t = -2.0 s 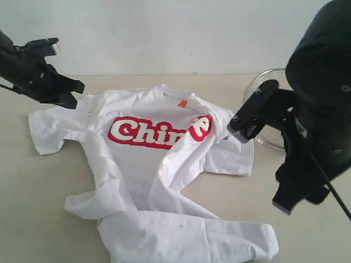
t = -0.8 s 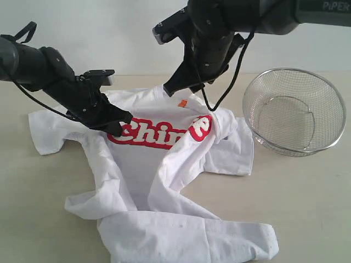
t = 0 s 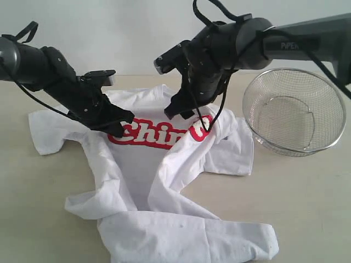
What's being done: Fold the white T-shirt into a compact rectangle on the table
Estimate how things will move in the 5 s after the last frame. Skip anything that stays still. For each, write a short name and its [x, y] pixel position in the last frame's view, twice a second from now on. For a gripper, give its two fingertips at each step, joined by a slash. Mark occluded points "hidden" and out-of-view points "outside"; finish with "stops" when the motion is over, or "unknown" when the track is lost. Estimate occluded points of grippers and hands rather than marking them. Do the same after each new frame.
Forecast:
white T-shirt: [158, 171] [158, 171] [163, 168] [166, 168] stops
wire mesh basket: [294, 112] [294, 112] [294, 112] [294, 112] [294, 112] [294, 112] [294, 112] [294, 112] [294, 112] [295, 112] [302, 112]
robot's left gripper: [121, 136]/[123, 136] [121, 137]/[123, 137] [121, 136]/[123, 136] [118, 135]/[120, 135] [116, 109]/[118, 109] [110, 95]/[112, 95] [121, 91]/[122, 91] [135, 94]/[136, 94] [128, 95]/[130, 95] [138, 99]/[139, 99] [134, 99]/[136, 99]
robot's right gripper: [186, 114]/[208, 98] [202, 105]/[209, 100] [226, 65]/[226, 64] [234, 49]/[237, 48] [228, 44]/[230, 44] [219, 71]/[219, 71] [201, 91]/[202, 91] [206, 111]/[206, 111] [207, 102]/[207, 102] [222, 120]/[222, 120] [236, 120]/[236, 120]

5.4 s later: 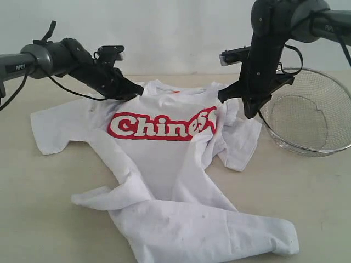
wire mesh basket: [307, 112] [322, 111] stops
robot's left gripper: [134, 98]/[135, 99] [133, 86]/[135, 87] [152, 110]/[153, 110] [156, 143]/[157, 144] [151, 150]/[153, 150] [141, 147]/[143, 147] [131, 121]/[132, 121] [129, 112]/[131, 112] [129, 124]/[130, 124] [129, 137]/[130, 137] [117, 137]/[119, 137]
robot's right gripper: [248, 117]/[249, 117] [266, 112]/[266, 112] [224, 86]/[224, 86] [223, 95]/[223, 95] [224, 105]/[224, 105] [226, 97]/[227, 97] [233, 56]/[233, 56] [242, 85]/[242, 85] [232, 136]/[232, 136] [233, 150]/[233, 150] [247, 154]/[247, 154]

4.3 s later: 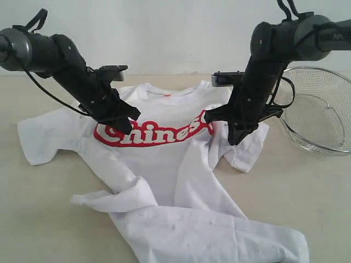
white T-shirt: [166, 172] [164, 171] [157, 169] [154, 167] [154, 167] [154, 167] stops
robot's left gripper: [129, 132]/[131, 132] [121, 137]/[122, 138] [108, 134]/[109, 134] [112, 95]/[113, 96] [116, 117]/[118, 117] [116, 117]/[118, 117] [116, 103]/[118, 103] [100, 97]/[102, 97] [58, 192]/[60, 192] [56, 193]/[58, 193] [57, 197]/[59, 197]
robot's right gripper: [230, 143]/[231, 143] [240, 153]/[240, 153] [268, 150]/[268, 150] [223, 96]/[223, 96] [207, 104]/[207, 104] [227, 105]/[227, 105] [221, 77]/[221, 77] [210, 40]/[210, 40] [198, 140]/[198, 140] [140, 232]/[156, 216] [138, 209]/[158, 188]

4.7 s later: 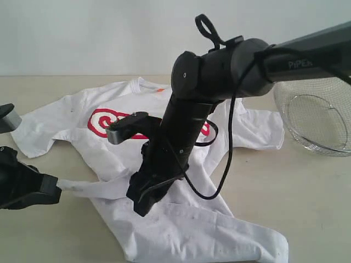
white T-shirt: [157, 166] [157, 168] [156, 169] [156, 171] [155, 172] [154, 173] [152, 176] [147, 178] stops
robot's left gripper: [57, 197]/[59, 197] [57, 197]/[59, 197] [57, 196]/[59, 196] [57, 196]/[59, 196] [57, 195]/[59, 195] [57, 193]/[59, 193] [57, 193]/[59, 193] [58, 193]/[60, 193] [60, 194]/[62, 194] [59, 160]/[61, 160] [105, 110]/[107, 110]
robot's right gripper: [137, 214]/[156, 194] [141, 218]/[161, 196] [151, 227]/[159, 218] [129, 220]/[150, 202] [121, 241]/[140, 219] [129, 243]/[130, 242] outside outside outside [226, 139]/[226, 139] [200, 104]/[200, 104]

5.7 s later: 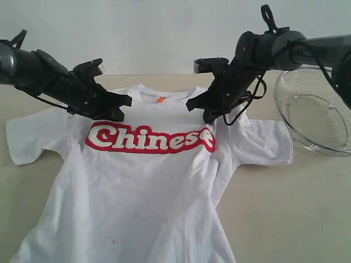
white T-shirt: [145, 179] [149, 176] [153, 173] stops
robot's left gripper: [123, 118]/[124, 118] [125, 108]/[126, 108] [117, 83]/[118, 83] [107, 114]/[108, 114] [104, 137]/[105, 137] [102, 137]/[104, 137] [102, 137]/[104, 137] [102, 135]/[104, 135] [102, 134]/[104, 134] stops
robot's right gripper: [207, 121]/[207, 121] [213, 103]/[213, 103] [222, 76]/[222, 76] [222, 79]/[222, 79] [235, 131]/[235, 131] [291, 164]/[292, 164] [328, 116]/[328, 116] [326, 88]/[326, 88] [306, 85]/[306, 85] [304, 70]/[304, 70] [321, 78]/[321, 78]

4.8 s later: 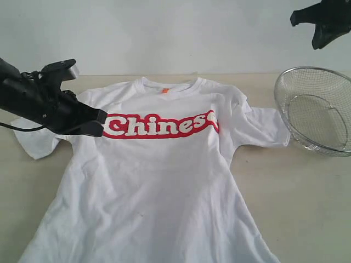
wire mesh basket: [325, 111] [325, 111] [323, 107] [321, 102] [319, 98] stops
robot's right gripper: [315, 49]/[315, 49] [336, 138]/[336, 138] [332, 166]/[332, 166] [333, 139]/[333, 139] [298, 155]/[298, 155] [270, 156]/[270, 156] [267, 150]/[291, 160] [267, 139]/[290, 152] [264, 135]/[274, 143] [231, 137]/[231, 137] [237, 108]/[237, 108]

